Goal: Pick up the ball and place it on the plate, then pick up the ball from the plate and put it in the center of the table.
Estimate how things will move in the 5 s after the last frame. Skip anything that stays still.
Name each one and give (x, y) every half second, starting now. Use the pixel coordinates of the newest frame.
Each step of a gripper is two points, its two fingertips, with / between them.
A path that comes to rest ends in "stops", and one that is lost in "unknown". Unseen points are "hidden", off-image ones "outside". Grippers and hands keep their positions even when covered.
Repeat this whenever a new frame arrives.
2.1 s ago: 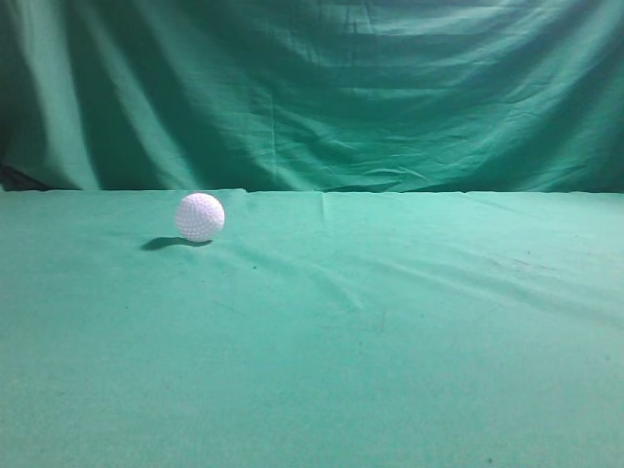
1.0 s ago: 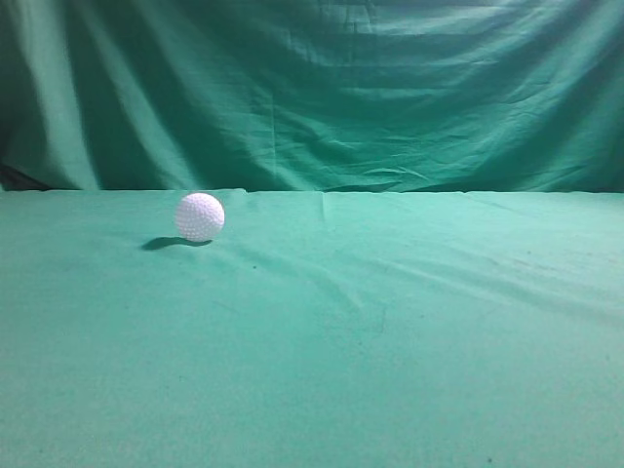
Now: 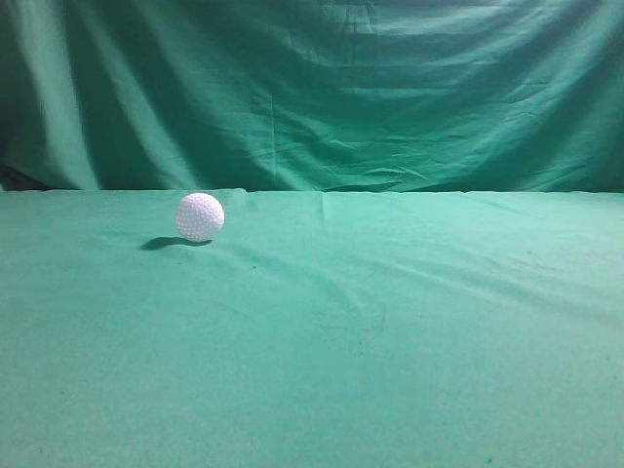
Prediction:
white dimpled ball: (200, 216) (200, 216) (200, 216) (200, 216) (199, 216) (199, 216) (195, 191) (187, 144) (17, 90) hidden hidden
left gripper: outside outside outside outside outside (181, 222)/(244, 221) (178, 199)/(234, 199) (173, 158)/(215, 159) (2, 101)/(50, 106) outside outside

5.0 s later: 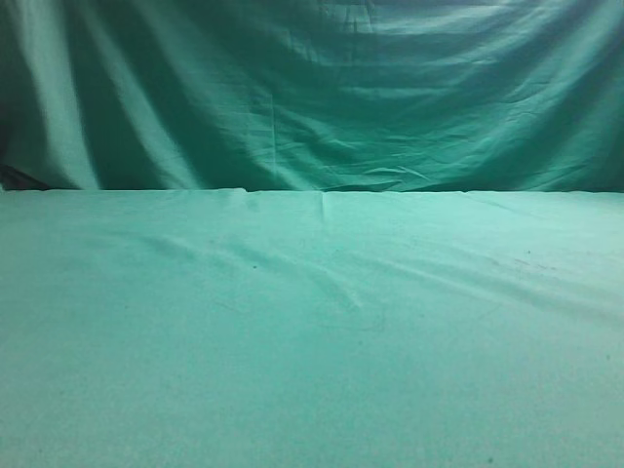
white dimpled ball: hidden hidden hidden (111, 249) (289, 254) (471, 259) (496, 259) stops

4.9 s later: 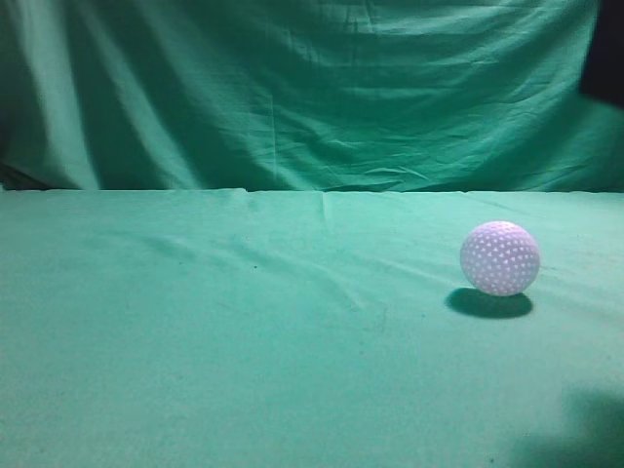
white dimpled ball: (500, 258) (500, 258) (500, 258) (464, 188) (320, 98) (230, 169) (213, 216) stops
right gripper: outside (481, 252)/(564, 219) (447, 298)/(529, 265) (420, 220)/(491, 191) (283, 121)/(339, 114) (198, 191)/(249, 185) (178, 211)/(233, 202) (180, 130)/(228, 123) outside outside outside

